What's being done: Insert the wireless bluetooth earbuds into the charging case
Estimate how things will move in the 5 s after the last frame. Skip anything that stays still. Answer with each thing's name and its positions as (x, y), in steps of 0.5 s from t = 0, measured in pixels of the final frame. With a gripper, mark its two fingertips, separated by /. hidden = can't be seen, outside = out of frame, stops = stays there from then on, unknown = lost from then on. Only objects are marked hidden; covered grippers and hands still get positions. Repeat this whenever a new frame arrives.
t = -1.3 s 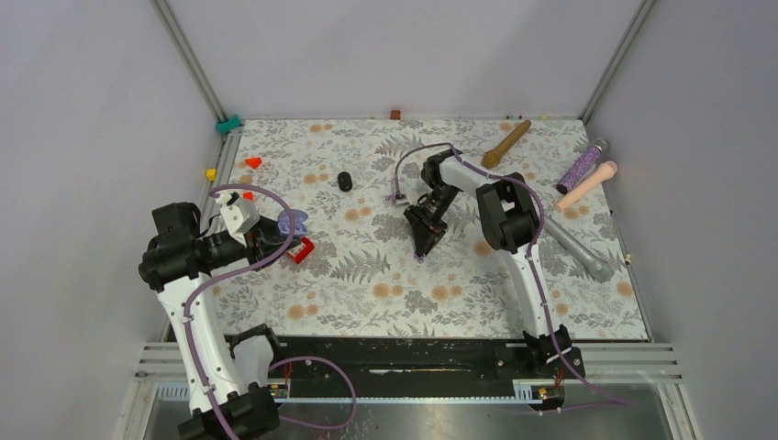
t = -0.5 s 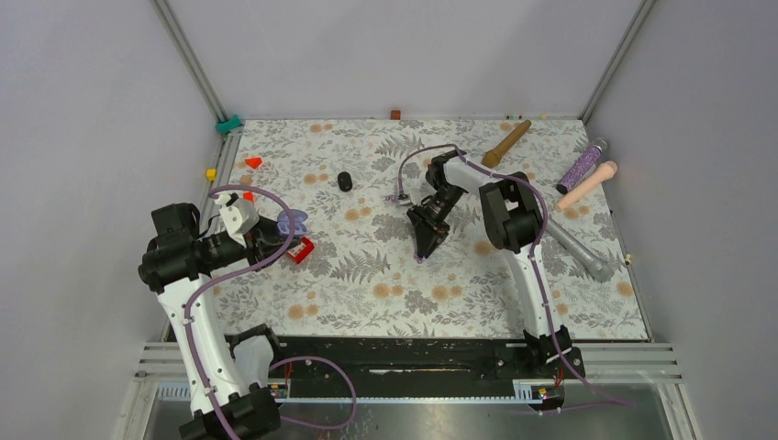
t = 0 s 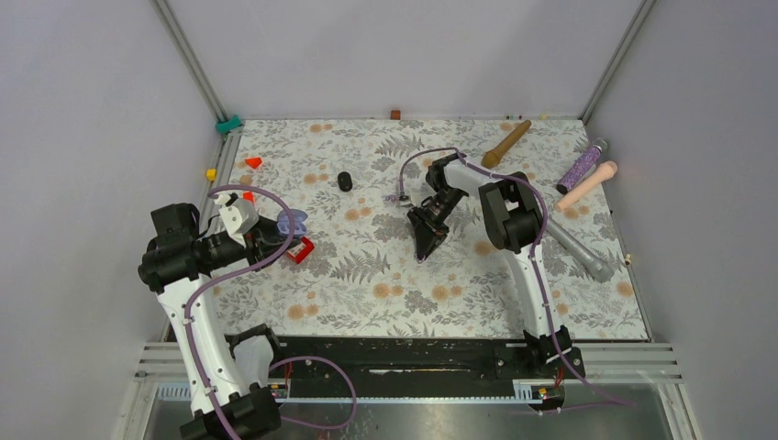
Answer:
lavender charging case: (292, 222) (293, 222) (293, 222) (294, 221) (327, 225) (361, 229) (390, 231) stops
purple earbud: (421, 260) (422, 248) (423, 236) (424, 224) (415, 226) (406, 229) (396, 232) (392, 228) (391, 227) (389, 228) (387, 233)
robot's left gripper: (295, 228)/(300, 237) (294, 228)/(300, 237) (295, 228)/(300, 237) (298, 227)/(303, 236) (340, 235)/(339, 244) (383, 247)/(380, 254) (392, 239)/(391, 247) stops
robot's right gripper: (420, 258)/(423, 258) (420, 257)/(421, 257) (420, 254)/(420, 254) (427, 223)/(427, 223) (417, 205)/(417, 204) (411, 213)/(411, 213) (400, 234)/(400, 234) (397, 232)/(397, 231) (397, 230)/(397, 229) (393, 232)/(394, 231) (391, 237)/(394, 229)

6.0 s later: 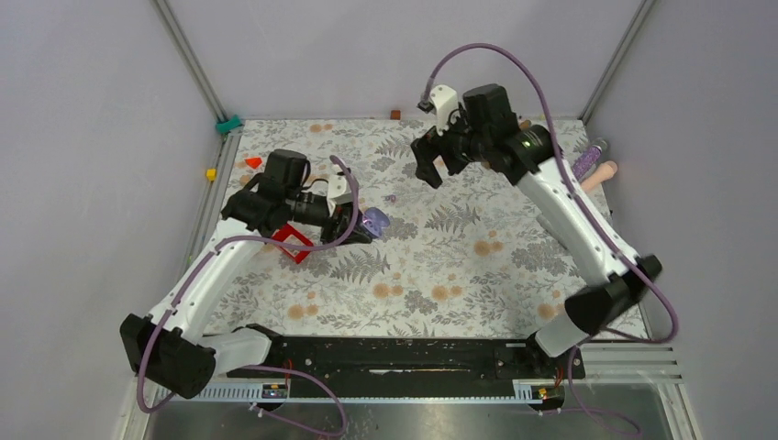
purple earbud: (390, 198) (390, 198) (390, 198) (390, 198) (390, 199) (390, 200) (393, 202) (428, 217) (438, 241) stops
robot's right gripper: (417, 174)/(442, 149) (391, 174)/(412, 162) (384, 183)/(403, 180) (388, 194)/(399, 194) (390, 194)/(398, 195) (384, 201)/(392, 201) (385, 205)/(390, 205) (426, 210)/(430, 212) (437, 239)/(446, 244) (434, 212)/(445, 214) (444, 229)/(451, 228)

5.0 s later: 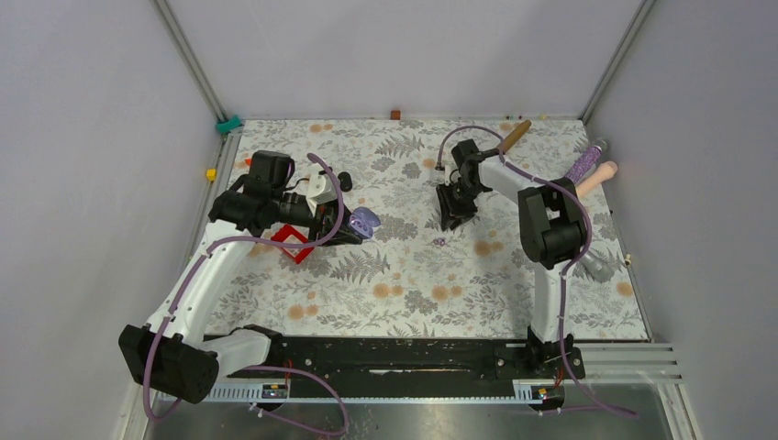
purple earbud: (439, 242) (439, 242) (439, 242) (434, 245) (429, 249) (428, 249) (425, 250) (421, 250) (419, 250) (417, 251) hidden
robot's right gripper: (443, 228)/(451, 227) (448, 237)/(455, 235) (446, 239)/(450, 238) (438, 249)/(440, 248) (435, 250)/(438, 249) (434, 249)/(439, 248) (430, 249)/(435, 249) (423, 249)/(430, 249) (419, 245)/(425, 246) (429, 257)/(433, 258) (413, 263)/(417, 262)

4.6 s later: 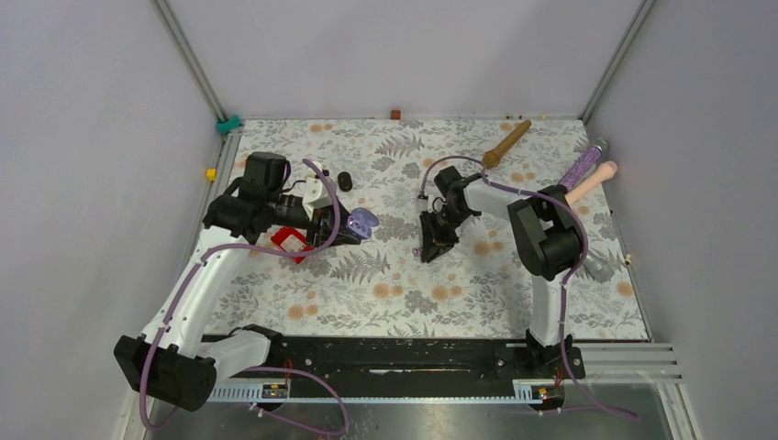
purple earbud: (417, 252) hidden (417, 247) (416, 245) (414, 245) (412, 243) (410, 239) (407, 234) (408, 219) (416, 203) (428, 199)
robot's left gripper: (362, 229)/(361, 239) (362, 229)/(361, 239) (362, 229)/(361, 239) (362, 229)/(361, 239) (362, 229)/(361, 239) (362, 229)/(361, 239) (362, 229)/(361, 239) (361, 229)/(360, 240) (361, 229)/(360, 240) (366, 222)/(366, 231) (374, 220)/(375, 228)
robot's right gripper: (423, 260)/(427, 261) (413, 259)/(416, 258) (418, 253)/(421, 252) (423, 248)/(426, 247) (424, 243)/(429, 243) (417, 246)/(422, 246) (408, 242)/(411, 243) (408, 233)/(410, 233) (411, 223)/(412, 223) (424, 202)/(425, 202) (441, 190)/(442, 189)

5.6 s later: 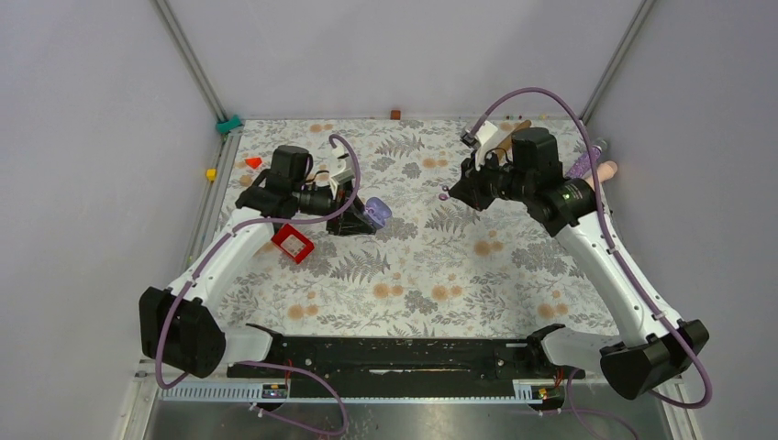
lavender charging case: (377, 213) (377, 213) (387, 228) (396, 245) (397, 251) stops
purple earbud: (372, 213) (372, 213) (383, 228) (392, 245) (393, 251) stops
purple earbud: (444, 194) (444, 197) (434, 223) (422, 251) (413, 260) (406, 260) (403, 259) (401, 259) (399, 260) stops
robot's left gripper: (376, 221)/(376, 229) (375, 220)/(376, 228) (390, 237)/(390, 245) (394, 254)/(392, 262) (395, 261)/(393, 269) stops
robot's right gripper: (450, 191)/(451, 190) (455, 188)/(456, 187) (438, 215)/(439, 213) (423, 253)/(423, 252) (416, 256)/(416, 254) (409, 255)/(409, 253) (407, 258)/(407, 256) (406, 259)/(406, 257) (404, 260)/(404, 258) (401, 262)/(401, 259) (399, 273)/(400, 252)

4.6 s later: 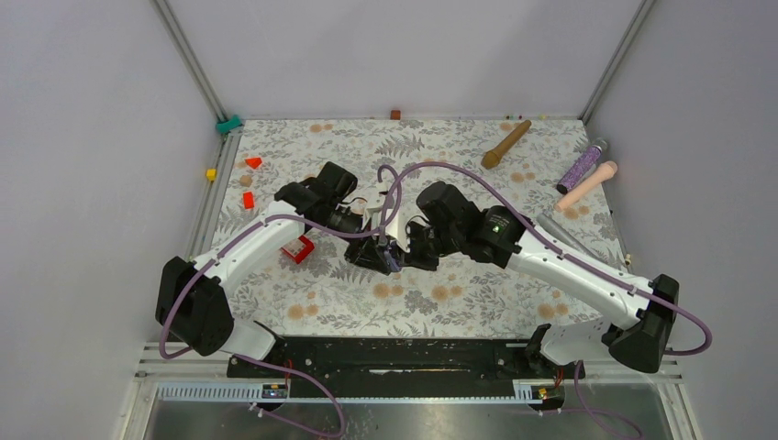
lavender charging case: (391, 255) (397, 255) (399, 255) (398, 255) (396, 256) (395, 254) (432, 209) (450, 190) (452, 188) stops
robot's left gripper: (394, 264)/(392, 271) (395, 263)/(393, 270) (396, 262)/(393, 270) (395, 263)/(393, 271) (394, 264)/(392, 271) (395, 260)/(393, 268) (429, 211)/(431, 216) (451, 202)/(456, 201) (449, 197)/(457, 194) (442, 198)/(462, 191) (408, 180)/(433, 186)
robot's right gripper: (398, 264)/(398, 259) (403, 272)/(403, 246) (417, 239)/(425, 215) (411, 247)/(417, 226) (407, 260)/(411, 239) (419, 255)/(428, 219) (482, 231)/(510, 205) (486, 221)/(516, 198) (484, 220)/(514, 198) (484, 221)/(514, 198) (489, 213)/(521, 194)

